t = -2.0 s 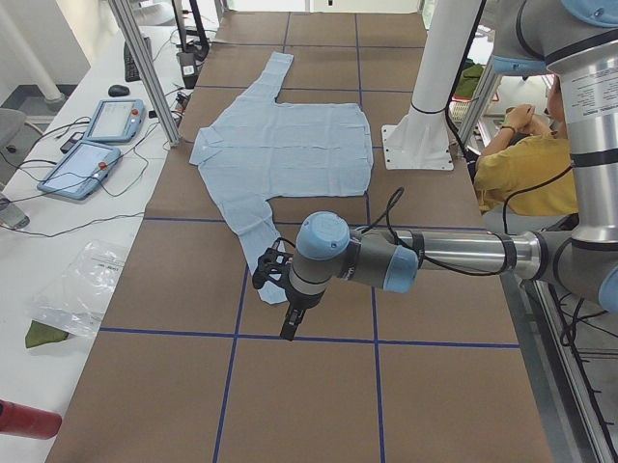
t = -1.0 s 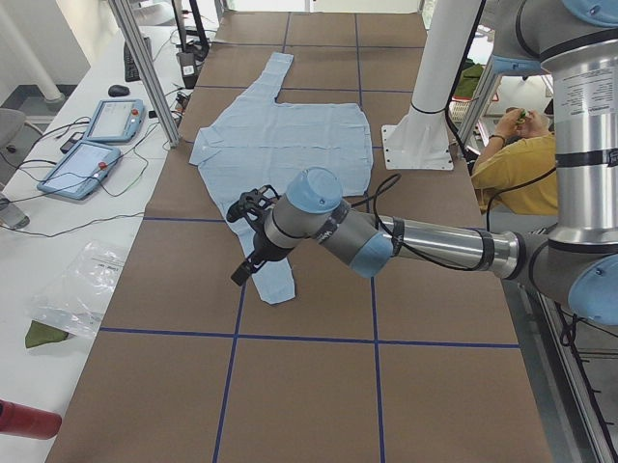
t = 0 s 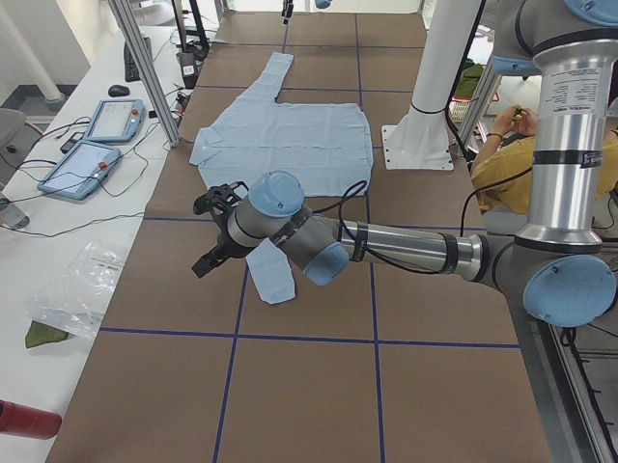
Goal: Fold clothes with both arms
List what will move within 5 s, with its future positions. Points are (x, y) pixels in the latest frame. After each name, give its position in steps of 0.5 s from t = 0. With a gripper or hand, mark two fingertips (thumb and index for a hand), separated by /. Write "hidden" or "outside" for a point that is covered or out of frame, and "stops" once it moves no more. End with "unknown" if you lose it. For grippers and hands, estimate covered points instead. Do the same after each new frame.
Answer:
person's right hand: (519, 119)/(520, 110) (520, 119)/(521, 110) (521, 119)/(522, 111) (521, 120)/(523, 111) (521, 118)/(522, 109) (521, 117)/(521, 107) (521, 117)/(520, 106) (521, 117)/(519, 107) (521, 117)/(518, 108) (520, 121)/(515, 116) (519, 124)/(512, 125)
robot's right gripper: (284, 25)/(282, 18) (277, 42)/(276, 36) (276, 52)/(275, 44) (276, 56)/(276, 49) (276, 57)/(276, 52) (274, 54)/(274, 54) (266, 49)/(266, 49) (257, 53)/(257, 53) (250, 71)/(250, 71) (248, 89)/(248, 89) (245, 119)/(245, 119)

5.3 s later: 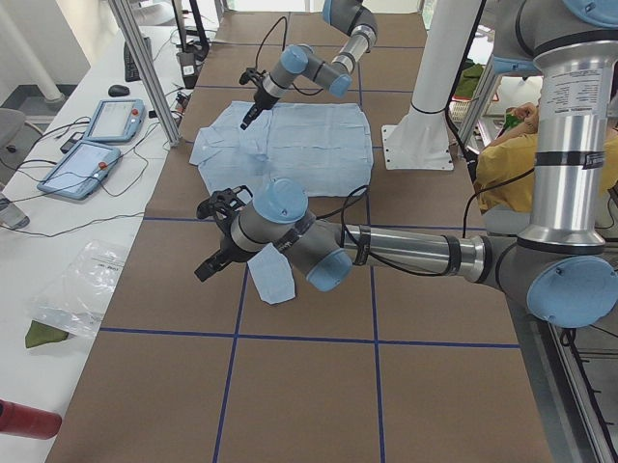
robot's left gripper: (204, 275)/(233, 255) (205, 277)/(234, 256) (214, 268)/(243, 251) (241, 271)/(263, 249) (265, 288)/(280, 263) (277, 293)/(287, 274) (282, 293)/(292, 274) (284, 295)/(294, 276) (286, 297)/(295, 279) (287, 295)/(294, 281) (289, 290)/(293, 283)
robot's right gripper: (243, 128)/(245, 127) (239, 131)/(248, 122) (231, 102)/(240, 92) (251, 51)/(253, 42) (271, 19)/(268, 11) (275, 16)/(272, 8) stops

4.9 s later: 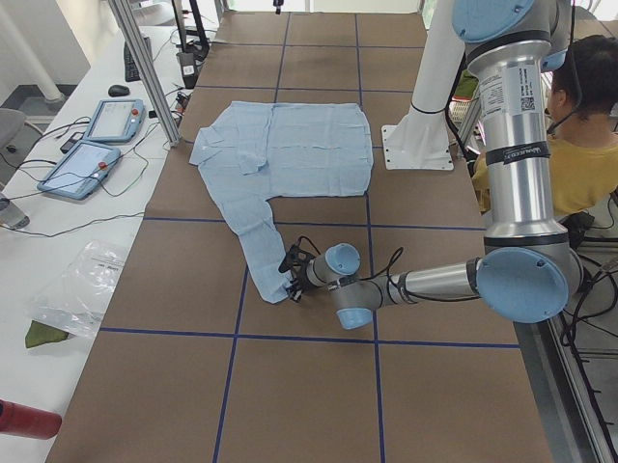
light blue shirt: (277, 165) (277, 163) (277, 161) (278, 156) (281, 153) stops
person's left hand: outside outside outside (544, 101)/(546, 88) (544, 101)/(545, 88) (544, 100)/(545, 87) (544, 96)/(545, 83) (539, 106)/(542, 95) (535, 115)/(540, 107) stops
robot's left gripper: (289, 291)/(293, 283) (291, 274)/(292, 273) (272, 245)/(273, 244) (243, 188)/(244, 187) (246, 131)/(247, 130) (265, 115)/(265, 114) (273, 114)/(274, 110) (273, 118)/(279, 102) (267, 126)/(275, 110) (258, 139)/(266, 125) (263, 147)/(273, 132)
robot's right gripper: (277, 15)/(275, 8) (277, 15)/(275, 8) (277, 15)/(275, 8) (277, 15)/(275, 8) (277, 15)/(275, 8) (277, 16)/(275, 8) (277, 16)/(275, 9) (276, 15)/(275, 8) (271, 27)/(271, 20) (269, 36)/(270, 29) (280, 50)/(282, 43)

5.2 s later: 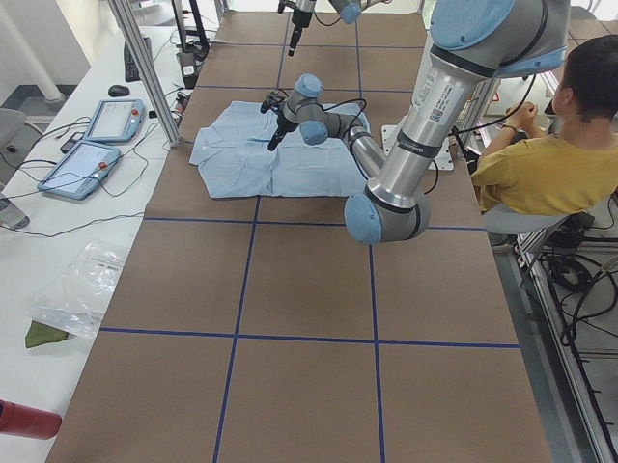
robot's left gripper: (270, 150)/(281, 135) (305, 177)/(313, 159) (339, 194)/(342, 175) (354, 196)/(355, 185) (358, 195)/(359, 188) (361, 193)/(361, 187) (363, 191)/(363, 190) (363, 189)/(363, 189) (363, 186)/(363, 186) (360, 183)/(360, 183) (358, 181)/(358, 181)
robot's right gripper: (289, 56)/(292, 49) (319, 66)/(322, 58) (331, 73)/(333, 65) (332, 74)/(334, 65) (332, 75)/(335, 66) (333, 75)/(335, 67) (333, 76)/(335, 67) (336, 79)/(339, 71) (343, 84)/(345, 78) (350, 94)/(351, 90) (351, 103)/(352, 99)

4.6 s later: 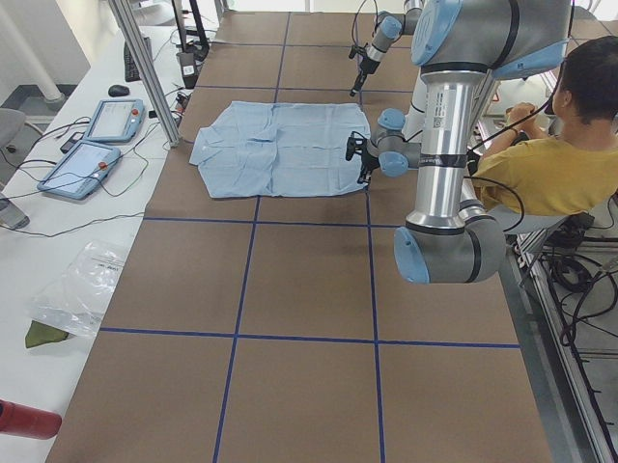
light blue shirt: (284, 150) (284, 150) (284, 150) (284, 150) (289, 147) (299, 140) (310, 134) (307, 137) (300, 139) (294, 139) (287, 140)
robot's left gripper: (359, 182)/(359, 182) (358, 181)/(358, 181) (358, 180)/(358, 180) (358, 179)/(358, 179) (359, 175)/(359, 175) (374, 150)/(374, 150) (395, 122)/(395, 122) (356, 124)/(356, 124) (311, 123)/(311, 123) (272, 129)/(272, 129) (252, 161)/(252, 161)
robot's right gripper: (351, 96)/(352, 93) (351, 104)/(352, 100) (353, 108)/(354, 103) (353, 110)/(354, 107) (353, 103)/(353, 103) (376, 78)/(376, 78) (382, 63)/(382, 63) (359, 61)/(359, 61) (323, 57)/(323, 57) (291, 63)/(291, 63) (272, 82)/(272, 82)

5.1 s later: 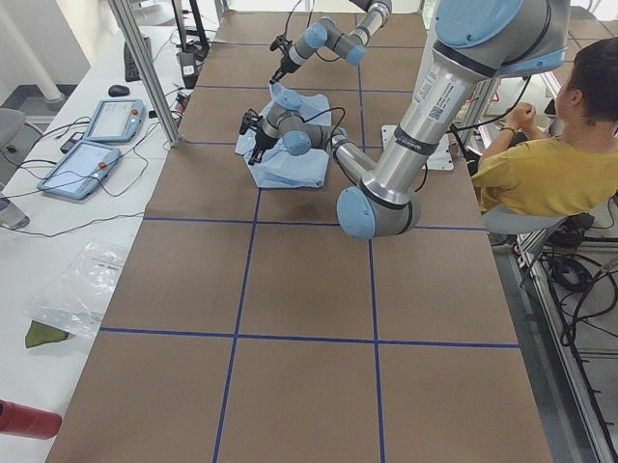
light blue shirt: (287, 140) (287, 141) (286, 141) (286, 142) (286, 142) (286, 142) (286, 142) (286, 142) (284, 144) (278, 151) (273, 158)
robot's left gripper: (251, 164)/(251, 164) (249, 174)/(249, 174) (249, 174)/(250, 171) (262, 172)/(271, 158) (294, 180)/(302, 162) (310, 183)/(316, 167) (314, 185)/(318, 173) (316, 187)/(319, 176) (318, 183)/(319, 179) (310, 181)/(310, 181) (256, 195)/(256, 195)
robot's right gripper: (271, 84)/(271, 84) (269, 86)/(269, 86) (267, 87)/(269, 85) (269, 85)/(276, 75) stops

